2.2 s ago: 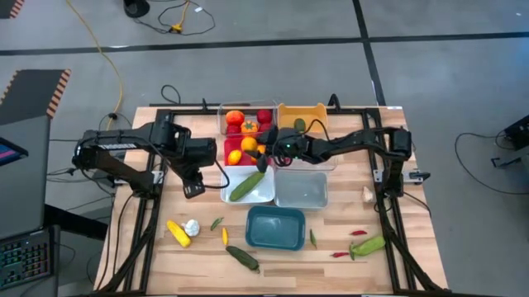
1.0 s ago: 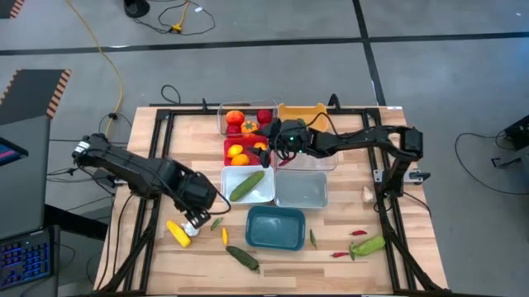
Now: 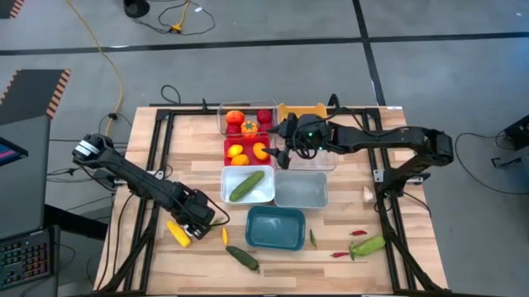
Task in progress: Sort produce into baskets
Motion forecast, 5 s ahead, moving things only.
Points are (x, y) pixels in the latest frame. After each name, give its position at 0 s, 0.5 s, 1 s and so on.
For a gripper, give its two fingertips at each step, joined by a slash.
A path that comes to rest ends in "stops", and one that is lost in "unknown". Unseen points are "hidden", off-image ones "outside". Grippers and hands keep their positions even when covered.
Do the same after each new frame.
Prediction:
yellow corn cob: (179, 233) (177, 233) (156, 248) stops
white garlic bulb: (191, 229) (188, 230) (179, 239) (181, 237) (180, 238) (179, 239) (185, 236) (217, 218) (253, 196) (284, 179) (295, 186)
robot's left gripper: (188, 222)/(195, 228) (186, 223)/(195, 231) (180, 226)/(189, 237) (179, 228)/(186, 239) (178, 230)/(186, 241) (176, 231)/(184, 242) (180, 235)/(184, 241) (212, 229)/(215, 237) (263, 171)/(265, 179) (287, 174)/(289, 185) (293, 176)/(295, 190)
robot's right gripper: (262, 148)/(267, 130) (262, 149)/(268, 131) (263, 149)/(268, 131) (263, 149)/(268, 131) (263, 149)/(268, 131) (263, 149)/(268, 131) (265, 148)/(270, 131) (293, 151)/(297, 132) (320, 163)/(325, 146) (326, 179)/(331, 163) (350, 189)/(357, 172)

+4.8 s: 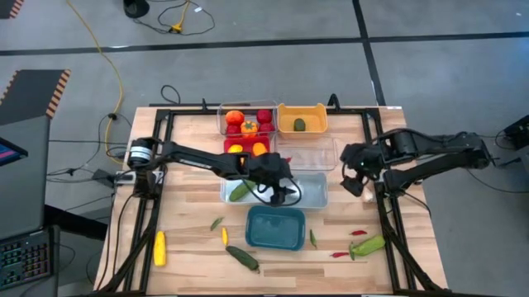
white garlic bulb: (287, 183) (308, 191) stops
robot's right gripper: (341, 184)/(348, 169) (356, 196)/(363, 180) (363, 201)/(365, 183) (370, 201)/(371, 183) (367, 200)/(367, 182) (369, 200)/(369, 182) (369, 195)/(374, 178) (369, 207)/(372, 189) (368, 208)/(372, 191) (366, 207)/(372, 192) (362, 207)/(373, 196)

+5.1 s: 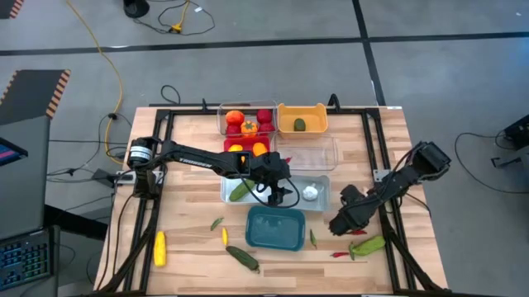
robot's left gripper: (291, 177)/(292, 191) (291, 177)/(292, 191) (291, 177)/(292, 191) (291, 177)/(292, 191) (291, 178)/(292, 192) (290, 175)/(289, 189) (276, 158)/(277, 173) (273, 158)/(273, 173) stops
robot's right gripper: (360, 206)/(373, 197) (361, 199)/(377, 195) (360, 197)/(376, 194) (355, 197)/(371, 195) (351, 196)/(367, 191) (342, 187)/(354, 177) (339, 182)/(346, 168) (342, 183)/(348, 170) (339, 185)/(345, 172) (336, 185)/(343, 174) (339, 182)/(342, 176)

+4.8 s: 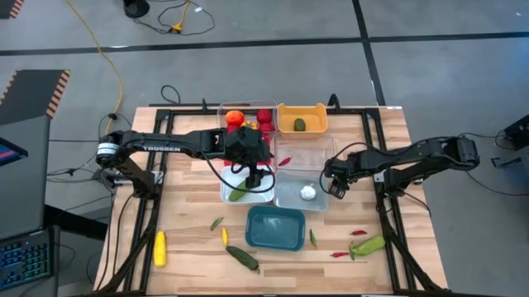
robot's left gripper: (273, 157)/(273, 172) (268, 153)/(269, 168) (242, 156)/(243, 171) (237, 189)/(235, 205) (241, 216)/(237, 234) (244, 231)/(240, 247) (243, 240)/(240, 257) (239, 244)/(236, 261) (237, 244)/(236, 260) (240, 245)/(238, 261) (240, 248)/(238, 257)
robot's right gripper: (335, 183)/(340, 175) (344, 183)/(348, 176) (331, 183)/(335, 175) (308, 192)/(310, 184) (306, 203)/(308, 192) (310, 200)/(313, 189) (317, 201)/(318, 189) (319, 206)/(319, 193) (318, 218)/(316, 205) (319, 227)/(316, 213) (318, 227)/(315, 213)

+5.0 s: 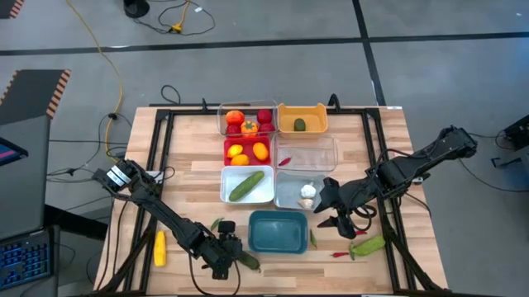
large dark green pepper: (244, 258) (252, 265) (271, 234) (297, 166) (303, 148) (301, 153) stops
robot's left gripper: (240, 248)/(238, 257) (236, 262)/(235, 267) (269, 233)/(267, 238) (290, 152)/(290, 157) (298, 143)/(299, 150) (298, 140)/(299, 151) (298, 143)/(299, 155) (299, 145)/(299, 157) (296, 143)/(297, 155) (266, 149)/(265, 162) (230, 176)/(228, 190)
robot's right gripper: (318, 227)/(315, 213) (318, 227)/(315, 213) (323, 229)/(320, 216) (327, 229)/(328, 216) (325, 236)/(327, 223) (330, 246)/(331, 232) (340, 257)/(339, 244) (341, 259)/(341, 248) (342, 256)/(342, 253) (327, 224)/(327, 222) (314, 165)/(315, 162)

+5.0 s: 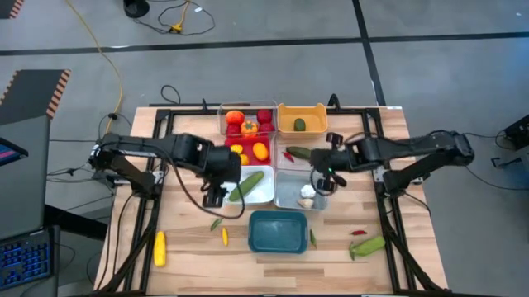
small green chili: (217, 224) (217, 224) hidden hidden hidden hidden hidden (279, 144) hidden hidden hidden
robot's left gripper: (229, 178)/(227, 191) (214, 199)/(214, 211) (217, 214)/(218, 225) (217, 213)/(220, 223) (218, 216)/(219, 221) (227, 233)/(227, 236) (274, 188)/(274, 191) (280, 139)/(281, 142) (289, 143)/(291, 149) stops
robot's right gripper: (314, 163)/(315, 160) (312, 152)/(314, 144) (317, 151)/(319, 143) (317, 152)/(320, 145) (316, 167)/(318, 159) (319, 182)/(320, 174) (321, 195)/(323, 187) (326, 215)/(330, 208) (325, 227)/(329, 220) (316, 242)/(320, 235) (317, 248)/(320, 241)

